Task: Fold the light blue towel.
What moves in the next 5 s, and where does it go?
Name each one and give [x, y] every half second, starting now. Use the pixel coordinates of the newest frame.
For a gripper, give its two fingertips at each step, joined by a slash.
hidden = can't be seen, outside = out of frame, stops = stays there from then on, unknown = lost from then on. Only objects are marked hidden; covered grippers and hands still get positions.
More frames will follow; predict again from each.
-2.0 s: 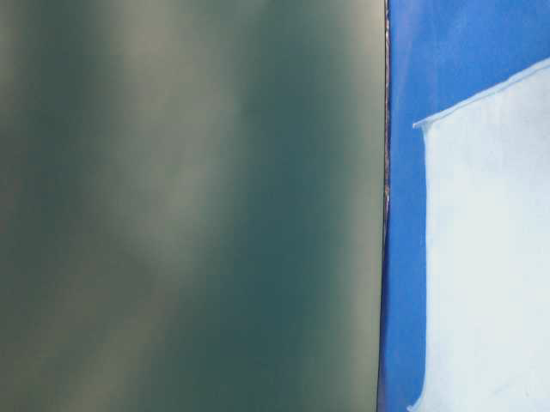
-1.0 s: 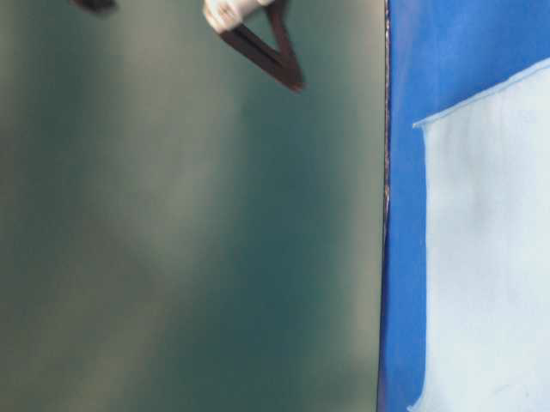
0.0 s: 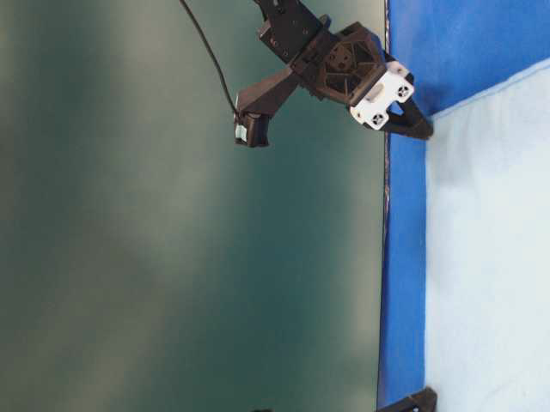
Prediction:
light blue towel: [492, 252] [492, 252] [480, 256] [489, 251] [512, 241] [519, 233] [520, 229] [518, 228] [521, 235] stops
right gripper: [431, 132]/[428, 135] [432, 130]/[431, 133] [390, 135]/[389, 137] [427, 113]/[425, 116] [477, 86]/[475, 90] [499, 83]/[496, 88] [484, 90]/[481, 93] [460, 100]/[456, 103] [489, 107]/[482, 110] [500, 102]/[497, 105] [501, 101]/[499, 104]
left gripper: [429, 390]/[435, 395] [428, 401]/[431, 403] [386, 402]/[390, 405] [394, 408]/[399, 410] outside outside outside outside outside outside outside

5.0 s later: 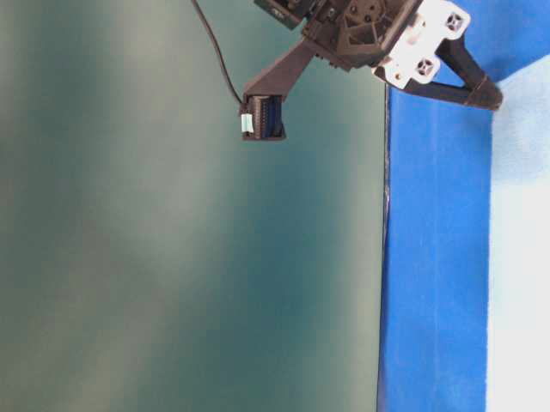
light blue towel: [522, 239] [486, 233] [381, 237] [393, 241] [396, 264] [401, 203] [416, 97] [441, 35] [475, 132] [478, 154] [483, 169]
right gripper: [501, 101]/[499, 104] [398, 118]/[396, 122] [274, 82]/[273, 85] [272, 94]/[271, 98] [279, 151]/[277, 154] [279, 168]/[277, 171] [284, 137]/[282, 140] [298, 102]/[296, 105] [333, 177]/[331, 179] [338, 196]/[335, 199] [338, 197]/[333, 201]
left gripper: outside outside outside outside [280, 330]/[288, 338] [272, 214]/[278, 221] [301, 58]/[308, 65] [374, 1]/[383, 4] [491, 178]/[500, 186] [493, 206]/[511, 216] [469, 207]/[516, 219]

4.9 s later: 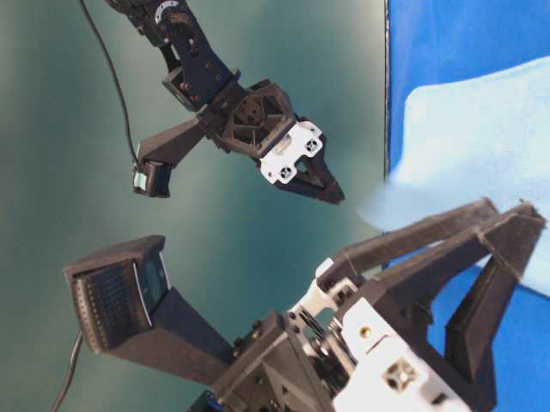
light blue towel: [482, 167] [486, 173] [486, 173] [486, 173] [486, 173] [486, 173] [486, 173] [486, 176] [484, 179] [473, 179] [467, 178]
right gripper: [344, 199]/[339, 203] [315, 190]/[309, 192] [247, 67]/[242, 69] [278, 4]/[273, 5] [283, 18]/[278, 19] [326, 75]/[321, 78] [394, 108]/[388, 112] [430, 129]/[426, 133] [423, 132]/[421, 135] [393, 137]/[391, 140] [386, 128]/[384, 130]
left gripper: [490, 203]/[540, 215] [384, 227]/[420, 239] [264, 347]/[276, 358] outside outside [302, 276]/[311, 282] [382, 242]/[389, 248] [425, 228]/[430, 232] [412, 236]/[416, 239] [392, 243]/[396, 246] [388, 251]/[392, 255]

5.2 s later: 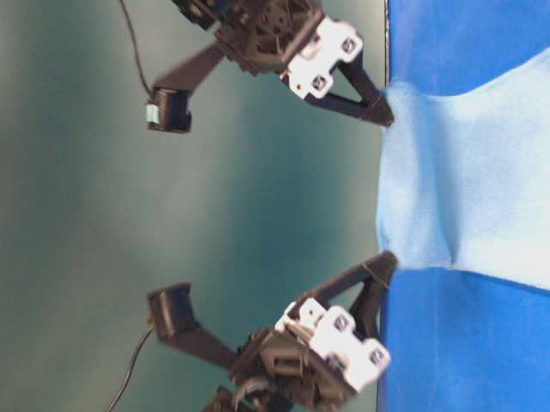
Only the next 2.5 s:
light blue towel: [467, 178] [496, 170] [507, 166] stops
right gripper: [393, 120]/[391, 123] [447, 96]/[445, 100] [486, 91]/[479, 94] [515, 102]/[500, 103] [474, 112]/[461, 115] outside
left gripper: [390, 254]/[395, 258] [468, 268]/[476, 274] [504, 271]/[522, 280] [506, 273]/[544, 289] [447, 279]/[487, 294] outside

